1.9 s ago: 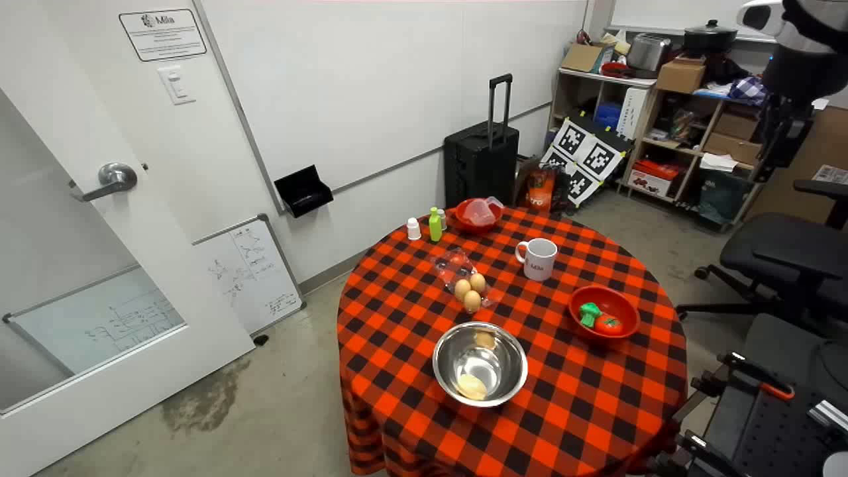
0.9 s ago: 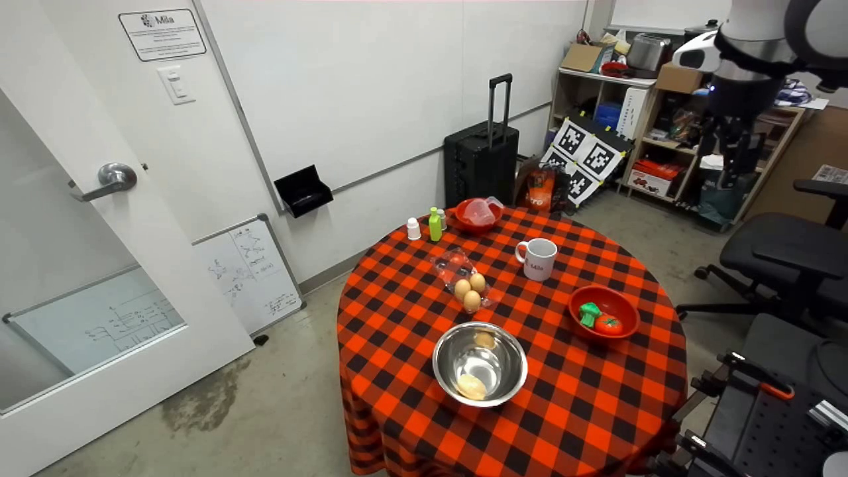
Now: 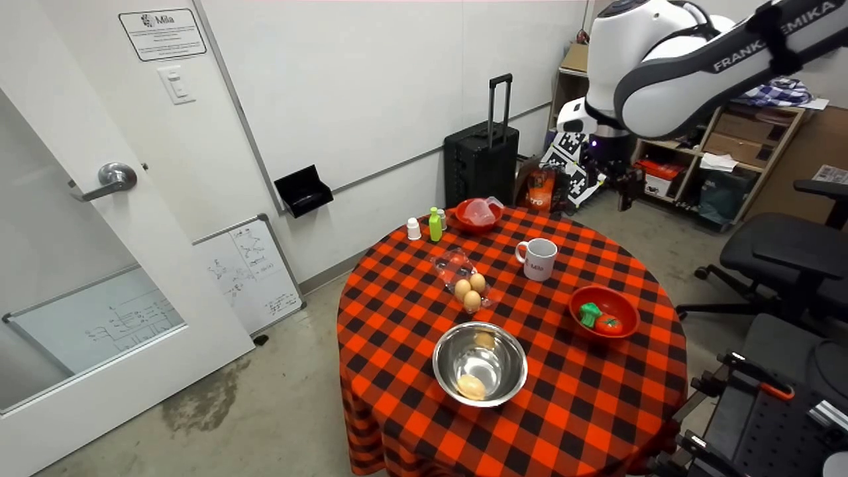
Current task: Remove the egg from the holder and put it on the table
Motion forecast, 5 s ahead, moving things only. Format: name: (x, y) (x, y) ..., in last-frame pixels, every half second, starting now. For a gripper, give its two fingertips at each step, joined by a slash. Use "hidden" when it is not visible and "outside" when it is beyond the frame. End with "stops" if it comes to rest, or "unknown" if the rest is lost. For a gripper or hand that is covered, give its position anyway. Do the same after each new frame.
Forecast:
gripper: (593, 185)/(622, 207) (549, 210)/(575, 232) (520, 225)/(546, 244) (497, 234)/(521, 251) (487, 243)/(510, 259) (476, 253)/(499, 267) (471, 261)/(494, 275) (471, 267)/(493, 280) (471, 266)/(492, 281) (471, 268)/(490, 282) (475, 273)/(488, 283)

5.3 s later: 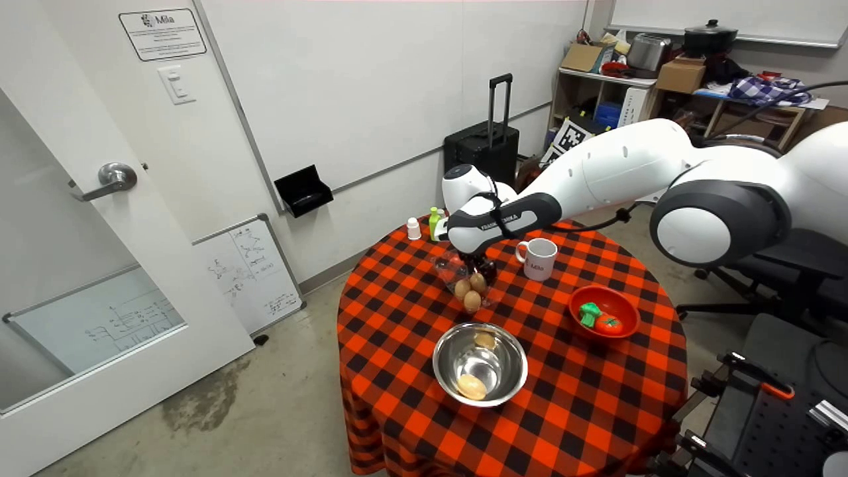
brown egg: (477, 282) (477, 282) (477, 282) (476, 282) (476, 275) (478, 266) (489, 260) (510, 279) (534, 301) (552, 322) (551, 334)
gripper: (474, 272)/(490, 284) (474, 273)/(490, 284) (474, 274)/(489, 284) (476, 277)/(486, 284) (477, 274)/(487, 281) (477, 259)/(486, 267) (488, 252)/(495, 261) (509, 262)/(516, 271) (537, 287)/(544, 296) (552, 314)/(560, 323) (549, 325)/(557, 334)

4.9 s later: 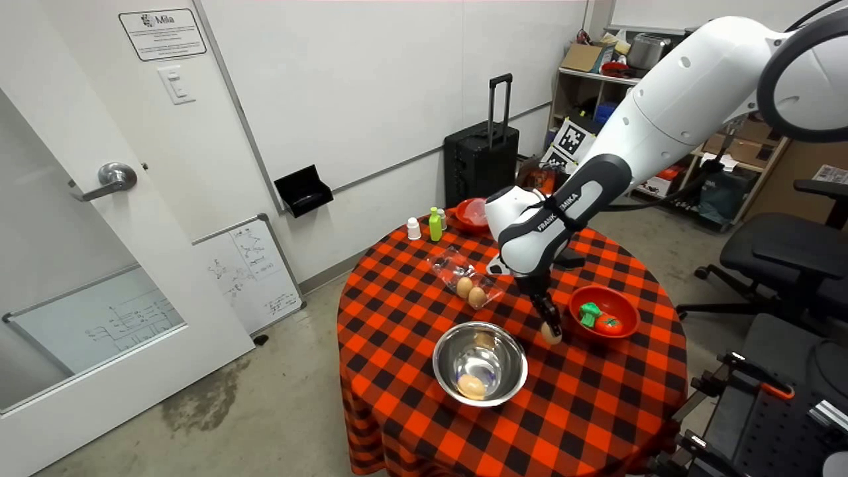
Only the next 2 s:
brown egg: (551, 333) (546, 339) (535, 337) stops
gripper: (550, 324)/(558, 333) (546, 330)/(553, 340) (542, 326)/(553, 341) (541, 318)/(554, 335) (535, 299)/(546, 318)

